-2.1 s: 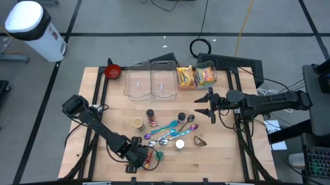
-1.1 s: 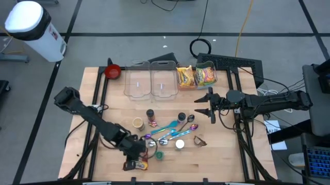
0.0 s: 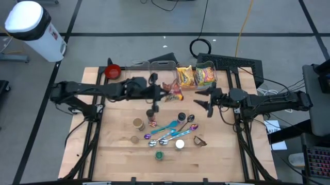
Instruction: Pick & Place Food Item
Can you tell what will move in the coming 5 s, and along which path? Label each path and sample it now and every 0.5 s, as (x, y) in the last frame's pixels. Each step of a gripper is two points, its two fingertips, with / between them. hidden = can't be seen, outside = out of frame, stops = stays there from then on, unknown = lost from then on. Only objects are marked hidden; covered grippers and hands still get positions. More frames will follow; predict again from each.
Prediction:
red snack bag: (173, 91) (178, 91) (177, 93) (175, 95) (174, 97) (179, 91) (187, 80) (195, 73) (198, 71) (198, 72) (198, 74)
robot's left gripper: (171, 92)/(171, 92) (176, 91)/(176, 91) (174, 90)/(174, 90) (173, 97)/(173, 97) (173, 97)/(173, 98) (174, 91)/(174, 94) (167, 72)/(170, 78) stops
robot's right gripper: (194, 100)/(195, 93) (190, 93)/(191, 86) (189, 95)/(189, 86) (182, 98)/(180, 89) (181, 98)/(180, 94) (180, 96)/(180, 96) (192, 77)/(192, 77) (200, 66)/(200, 66) (197, 66)/(197, 66) (196, 70)/(196, 70) (197, 70)/(197, 70)

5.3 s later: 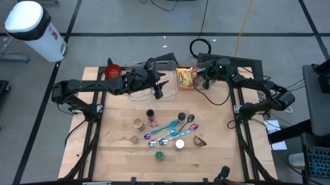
robot's left gripper: (166, 74)/(169, 80) (166, 74)/(169, 80) (166, 74)/(169, 80) (166, 74)/(169, 80) (166, 74)/(169, 80) (165, 74)/(168, 81) (166, 74)/(169, 80) (166, 74)/(169, 80) (166, 74)/(169, 80) (166, 75)/(169, 80) (170, 105)/(171, 113)
robot's right gripper: (197, 73)/(197, 73) (196, 75)/(196, 75) (196, 78)/(196, 78) (196, 74)/(197, 73) (197, 72)/(200, 66) (197, 88)/(199, 82) (195, 104)/(195, 97) (200, 104)/(200, 97) (205, 104)/(204, 97) stops

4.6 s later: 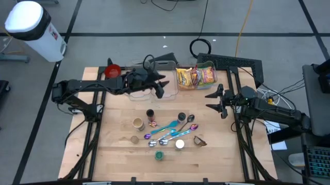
brown spice jar with black lid: (151, 115) (151, 115) (151, 115) hidden hidden hidden (152, 102) (144, 76) hidden hidden hidden
robot's left gripper: (166, 77)/(169, 82) (168, 108)/(169, 116) (152, 108)/(156, 117) (150, 108)/(155, 117) (150, 109)/(154, 118) (151, 110)/(153, 116) (152, 97)/(154, 104) (139, 71)/(143, 77) (132, 65)/(137, 69) (129, 66)/(135, 69) (128, 67)/(134, 70)

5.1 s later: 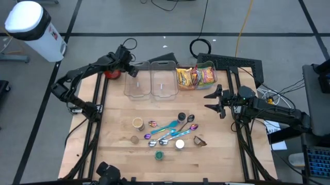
purple-label spice jar with black lid: (181, 118) (181, 118) (181, 118) (181, 118) (181, 118) (181, 118) (181, 118) (181, 118) (182, 117) (183, 112) (185, 107)
robot's left gripper: (128, 67)/(134, 70) (128, 67)/(134, 70) (130, 68)/(135, 71) (128, 68)/(135, 72) (130, 62)/(138, 66) (148, 72)/(153, 79) (153, 77)/(156, 86) (156, 78)/(160, 86) (157, 77)/(160, 85) (157, 77)/(160, 85) (158, 79)/(161, 86)
robot's right gripper: (205, 105)/(204, 97) (205, 104)/(204, 97) (205, 104)/(204, 97) (205, 104)/(204, 97) (203, 104)/(203, 97) (199, 110)/(198, 103) (193, 118)/(193, 109) (185, 122)/(186, 112) (180, 126)/(180, 116) (180, 123)/(180, 117) (182, 113)/(183, 108)

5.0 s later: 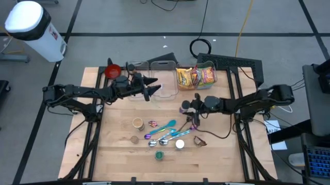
purple-label spice jar with black lid: (185, 107) (185, 109) (185, 109) (185, 109) (185, 109) (185, 108) (185, 108) (185, 108) (180, 101) (165, 86) (146, 73)
robot's left gripper: (158, 79)/(161, 86) (175, 90)/(178, 99) (185, 96)/(187, 106) (186, 103)/(187, 113) (186, 104)/(187, 113) (186, 101)/(187, 111) (186, 100)/(187, 109) (187, 100)/(189, 110) (187, 98)/(188, 105) (162, 76)/(166, 82) (138, 64)/(144, 66)

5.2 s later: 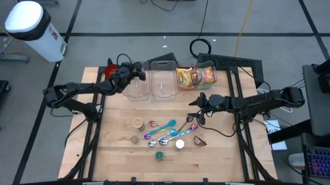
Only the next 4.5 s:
purple-label spice jar with black lid: (138, 68) (142, 68) (144, 69) stops
robot's left gripper: (136, 63)/(142, 65) (140, 65)/(146, 66) (143, 65)/(148, 67) (142, 65)/(149, 68) (143, 61)/(151, 66) (142, 66)/(150, 73) (150, 106)/(147, 116) (145, 113)/(146, 121) (136, 117)/(141, 124) (136, 120)/(142, 126)

